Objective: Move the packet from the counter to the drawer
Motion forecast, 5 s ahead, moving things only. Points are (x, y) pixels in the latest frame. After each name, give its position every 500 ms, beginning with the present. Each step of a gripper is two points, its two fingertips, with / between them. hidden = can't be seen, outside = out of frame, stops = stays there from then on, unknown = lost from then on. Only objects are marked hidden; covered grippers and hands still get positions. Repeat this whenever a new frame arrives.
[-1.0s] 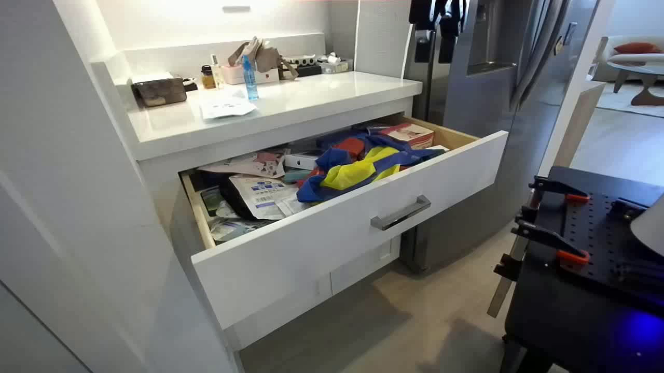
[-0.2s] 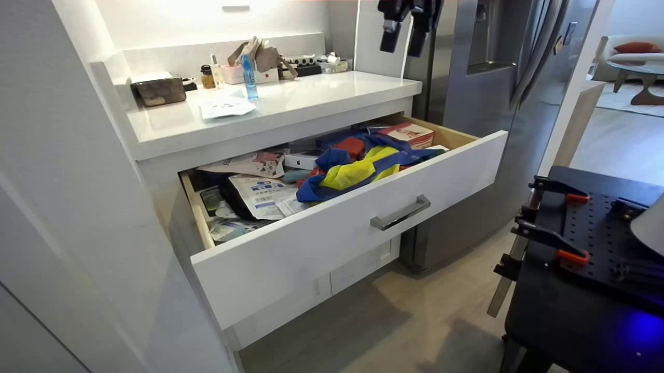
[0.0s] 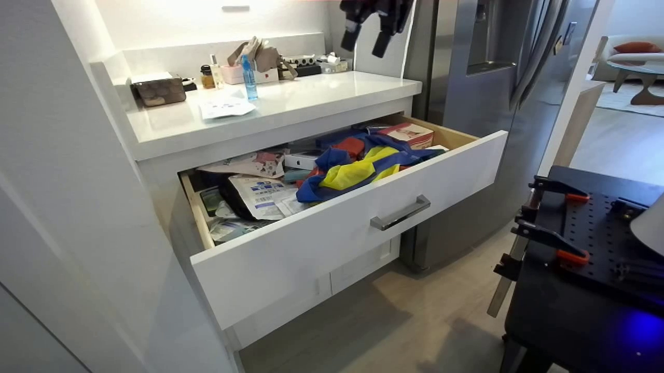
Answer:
white printed packet: (225, 104) (225, 104) (225, 104) (225, 104) (225, 104) (225, 104) (224, 104) (222, 104) (219, 104) (219, 108) (220, 116)
gripper: (375, 55)/(347, 49) (302, 77)/(267, 71) (274, 85)/(236, 73) (265, 93)/(227, 80) (271, 97)/(234, 85) (271, 105)/(235, 95) (271, 105)/(235, 95) (266, 110)/(231, 101) (252, 110)/(238, 107) (244, 110)/(244, 110) (234, 110)/(233, 109)

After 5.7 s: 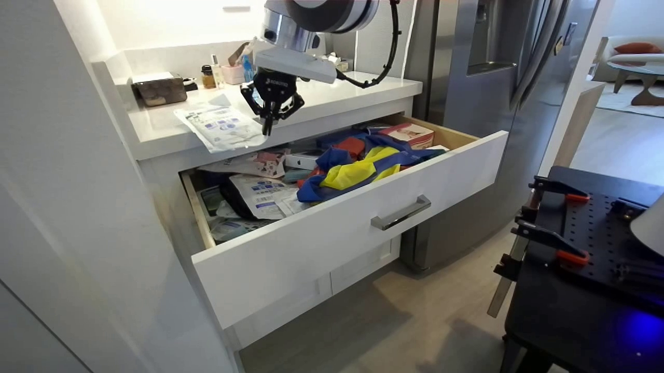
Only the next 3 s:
white printed packet: (222, 126) (250, 197) stops
gripper: (266, 132)/(265, 132) (298, 179)/(297, 179) (312, 197)/(309, 197) (297, 153)/(296, 153) (316, 118)/(292, 114) (354, 96)/(314, 100) (367, 86)/(329, 95)

